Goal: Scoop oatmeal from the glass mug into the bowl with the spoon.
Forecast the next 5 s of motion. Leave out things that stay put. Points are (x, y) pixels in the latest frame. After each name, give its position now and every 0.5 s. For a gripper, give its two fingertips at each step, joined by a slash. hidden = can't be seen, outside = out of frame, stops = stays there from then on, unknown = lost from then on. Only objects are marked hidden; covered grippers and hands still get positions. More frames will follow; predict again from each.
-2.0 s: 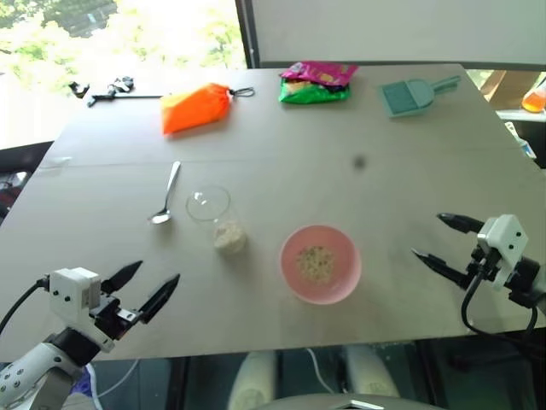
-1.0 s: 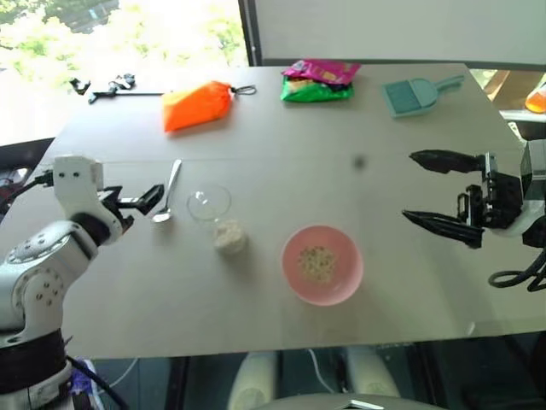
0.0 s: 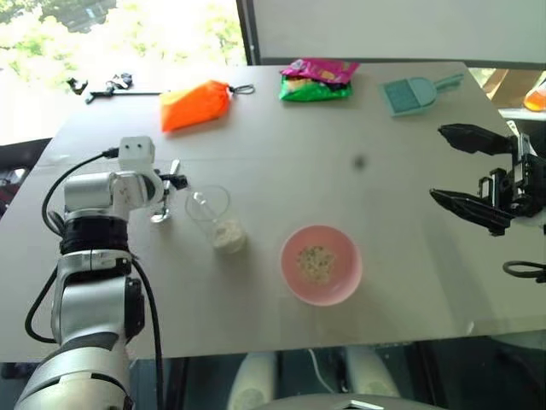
metal spoon: (167, 195) (161, 191) (158, 147) (238, 60) (268, 48) (276, 55) (285, 61) (343, 78) (382, 100) (392, 108) (401, 116)
clear glass mug: (216, 220) (216, 220) (215, 220) (209, 221) (204, 222) stops
left gripper: (169, 179)/(175, 182) (161, 173)/(166, 176) (159, 127)/(165, 132) (248, 45)/(253, 52) (278, 34)/(283, 41) (286, 41)/(291, 49) (293, 49)/(299, 56) (180, 101)/(205, 107) (132, 161)/(163, 168) (163, 174)/(185, 185) (193, 186)/(207, 202)
right gripper: (438, 129)/(429, 190) (427, 129)/(413, 184) (403, 111)/(386, 152) (330, 53)/(330, 73) (311, 30)/(316, 46) (303, 29)/(308, 44) (294, 28)/(300, 43) (364, 45)/(369, 57) (407, 70)/(409, 80) (418, 79)/(419, 89) (428, 89)/(429, 98)

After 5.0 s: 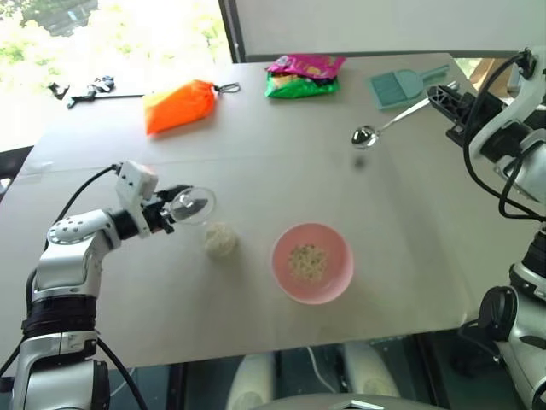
metal spoon: (401, 116) (396, 118) (376, 114) (315, 89) (293, 104) (289, 131) (290, 134) (295, 128) (297, 137) (306, 127) (320, 121)
clear glass mug: (200, 223) (199, 219) (203, 199) (230, 146) (253, 146) (271, 148) (276, 155) (276, 158) (277, 161) (279, 164) (281, 168)
left gripper: (193, 186)/(207, 202) (192, 188)/(200, 197) (192, 170)/(196, 175) (209, 111)/(213, 118) (233, 110)/(237, 114) (250, 115)/(254, 118) (256, 120)/(260, 124) (258, 123)/(262, 127) (261, 125)/(265, 128) (263, 128)/(266, 132) (263, 134)/(268, 137)
right gripper: (428, 89)/(429, 98) (421, 91)/(422, 100) (398, 83)/(400, 93) (337, 46)/(341, 59) (304, 66)/(307, 78) (284, 106)/(281, 113) (293, 107)/(288, 112) (298, 97)/(302, 108) (302, 108)/(307, 117) (318, 92)/(324, 102) (339, 82)/(345, 93)

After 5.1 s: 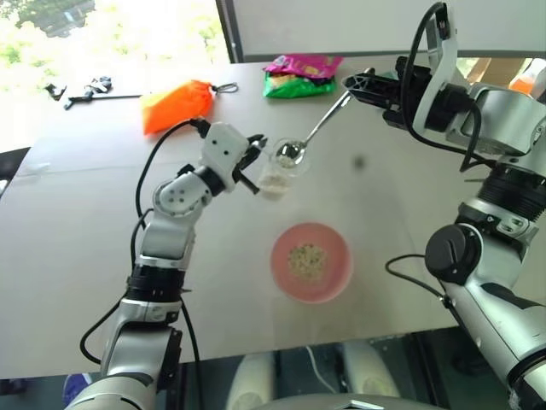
metal spoon: (323, 120) (343, 135) (345, 153) (344, 208) (342, 227) (334, 173) (321, 135) (281, 158) (213, 154) (203, 168) (209, 169)
clear glass mug: (282, 168) (282, 179) (284, 184) (287, 184) (287, 184) (286, 173) (285, 165) (268, 163) (206, 167) (197, 183) (204, 184)
left gripper: (264, 135)/(268, 138) (268, 143)/(272, 146) (273, 147)/(277, 152) (279, 145)/(282, 149) (279, 145)/(282, 149) (272, 137)/(276, 140) (265, 131)/(270, 134) (241, 139)/(247, 143) (174, 157)/(183, 161) (165, 181)/(180, 186) (163, 208)/(200, 215)
right gripper: (344, 80)/(350, 91) (368, 97)/(373, 108) (366, 113)/(373, 124) (356, 174)/(362, 182) (347, 199)/(344, 206) (348, 140)/(349, 151) (341, 98)/(340, 113) (326, 122)/(302, 143) (393, 149)/(370, 167) (397, 174)/(374, 192) (412, 187)/(391, 209)

